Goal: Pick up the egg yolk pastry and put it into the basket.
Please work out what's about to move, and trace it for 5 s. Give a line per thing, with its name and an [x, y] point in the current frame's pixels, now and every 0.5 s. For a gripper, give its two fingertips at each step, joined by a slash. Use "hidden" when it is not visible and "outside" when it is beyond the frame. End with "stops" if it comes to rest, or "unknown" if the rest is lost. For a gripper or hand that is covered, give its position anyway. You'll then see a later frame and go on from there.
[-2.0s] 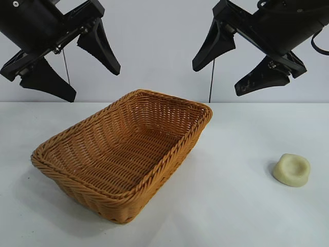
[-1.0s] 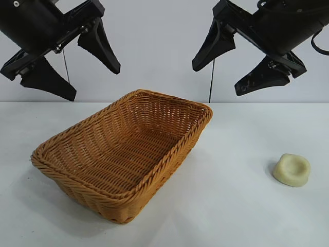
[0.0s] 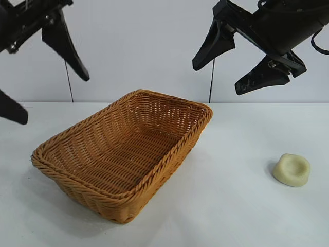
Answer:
wicker basket: [122, 154] [122, 154] [122, 154] [122, 154] [122, 154] [124, 154] [135, 151] [134, 122] [145, 137] [147, 139] [150, 147]
left gripper: [25, 121]/[87, 79] [13, 155]/[68, 105] [30, 191]/[79, 146] [42, 207]/[87, 164] [46, 215]/[91, 172] [64, 199]/[74, 178] [69, 186]/[75, 171] [57, 141]/[65, 130] [60, 133]/[75, 132] [64, 131]/[80, 130] [68, 140]/[85, 139]

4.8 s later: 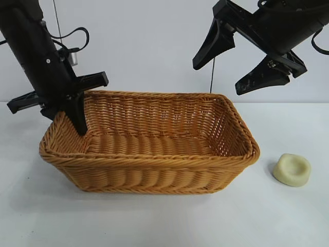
wicker basket: [149, 143] [152, 156] [153, 162] stops
left gripper: [67, 136]/[83, 134] [71, 149]/[88, 148] [64, 154]/[97, 147] [53, 119]/[101, 108] [18, 85]/[68, 83] [0, 82]/[22, 81] outside outside outside outside outside
right gripper: [195, 67]/[238, 92] [195, 67]/[238, 92] [195, 67]/[238, 92] [195, 67]/[238, 93] [195, 67]/[238, 93] [195, 68]/[238, 93] [195, 68]/[238, 93] [195, 68]/[238, 94] [206, 71]/[250, 94] [228, 77]/[275, 94] [259, 86]/[307, 98]

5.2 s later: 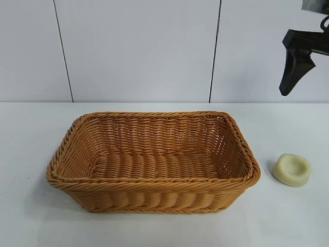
pale yellow egg yolk pastry: [291, 170] [291, 170] [291, 170] [296, 152] [290, 78] [201, 83] [148, 145] [153, 165] stops
right gripper: [283, 94]/[328, 104] [275, 135]/[324, 144] [274, 168]/[312, 175] [283, 154]/[311, 150] [276, 80]/[305, 75] [188, 85]/[217, 76] [136, 149]/[162, 139] [139, 159]/[166, 152] [135, 110]/[180, 101] [178, 81]/[224, 75] [230, 80]/[277, 77]

